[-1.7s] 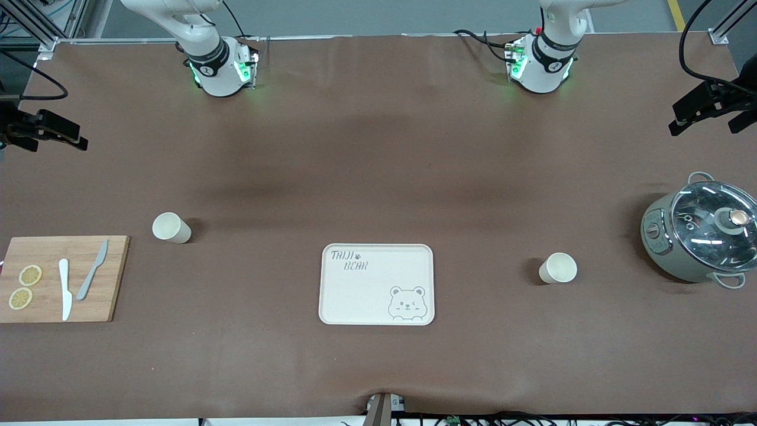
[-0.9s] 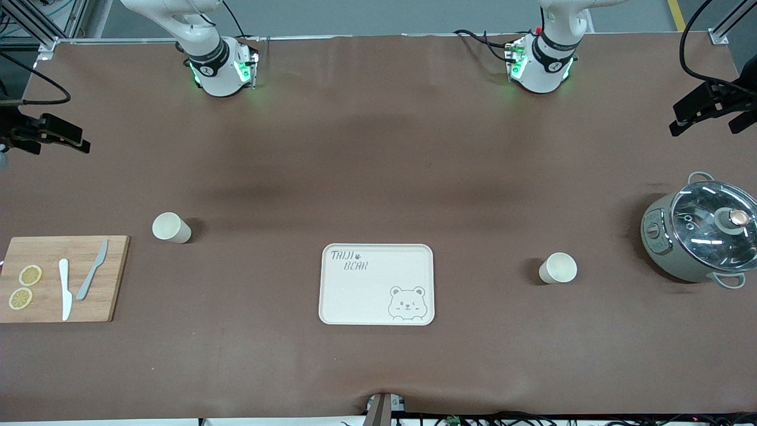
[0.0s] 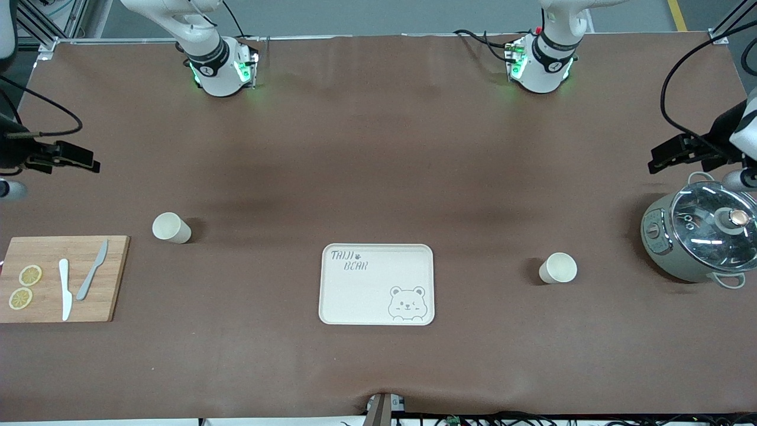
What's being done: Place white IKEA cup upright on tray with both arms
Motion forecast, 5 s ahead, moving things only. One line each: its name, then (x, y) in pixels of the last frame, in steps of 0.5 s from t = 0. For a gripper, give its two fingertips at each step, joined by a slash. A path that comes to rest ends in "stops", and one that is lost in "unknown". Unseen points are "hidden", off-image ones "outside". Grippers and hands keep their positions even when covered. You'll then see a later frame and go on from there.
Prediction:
white cup: (172, 227) (172, 227) (172, 227) (172, 227) (172, 227) (172, 227) (171, 227) (170, 228) (171, 227) (168, 222) (157, 216)
white cup: (558, 269) (558, 269) (558, 269) (558, 269) (558, 269) (558, 269) (557, 268) (554, 268) (551, 267) (549, 267) (536, 265)
robot's left gripper: (652, 170)/(700, 168) (639, 199)/(685, 198) (629, 227)/(673, 226) (610, 249)/(650, 248) (594, 255)/(631, 254) (579, 265)/(610, 264) (569, 269)/(594, 267) (561, 270)/(579, 268) (558, 265)/(559, 265) (562, 267)/(563, 267) (550, 267)/(552, 267)
robot's right gripper: (54, 170)/(98, 169) (67, 185)/(109, 186) (80, 199)/(119, 200) (105, 210)/(139, 213) (119, 217)/(151, 220) (128, 222)/(159, 225) (149, 228)/(160, 229) (154, 229)/(156, 229) (156, 227)/(157, 227) (154, 221)/(156, 221) (140, 216)/(141, 216)

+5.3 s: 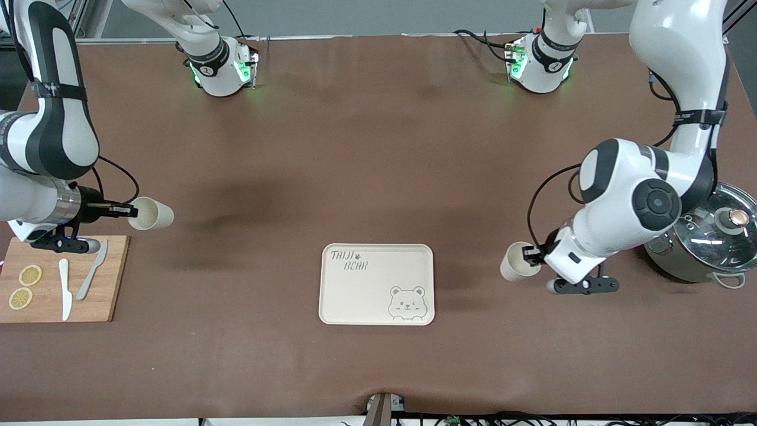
white cup: (150, 213) (175, 216) (200, 219) (225, 221) (273, 240) (309, 258) (333, 262) stops
white cup: (520, 262) (488, 264) (455, 267) (422, 270) (416, 272) stops
robot's left gripper: (531, 263)/(532, 263) (487, 261)/(488, 261) (449, 263)/(450, 262) (432, 271)/(433, 271) (420, 274)/(429, 272) (432, 290)/(465, 283) (546, 280)/(588, 276) (637, 246)/(686, 245) (666, 191)/(721, 186) (657, 150)/(714, 145) (632, 144)/(687, 142)
robot's right gripper: (134, 212)/(136, 213) (145, 210)/(146, 210) (173, 210)/(174, 210) (213, 216)/(214, 217) (263, 230)/(264, 231) (303, 252)/(304, 253) (329, 253)/(330, 254) (328, 254)/(333, 260) (320, 246)/(340, 270) (288, 229)/(310, 257) (214, 216)/(240, 242)

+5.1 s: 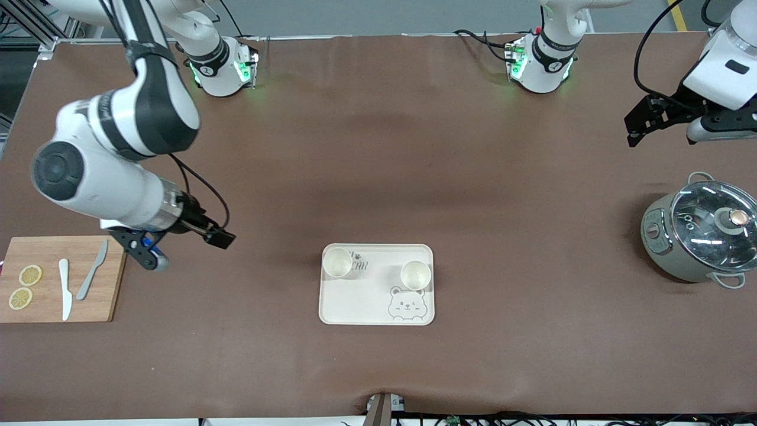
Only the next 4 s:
robot's left gripper: (632, 143)/(687, 141) (635, 141)/(689, 138) (630, 140)/(683, 138) (631, 140)/(684, 138) (634, 144)/(687, 142) (648, 147)/(702, 144) (657, 150)/(711, 147) (665, 153)/(721, 151) (657, 151)/(712, 149)
robot's right gripper: (202, 215)/(230, 238) (132, 204)/(170, 212) (71, 199)/(112, 201) (58, 169)/(102, 169) (57, 162)/(101, 162) (56, 163)/(101, 161) (50, 171)/(96, 170) (35, 174)/(83, 175) (32, 171)/(81, 171)

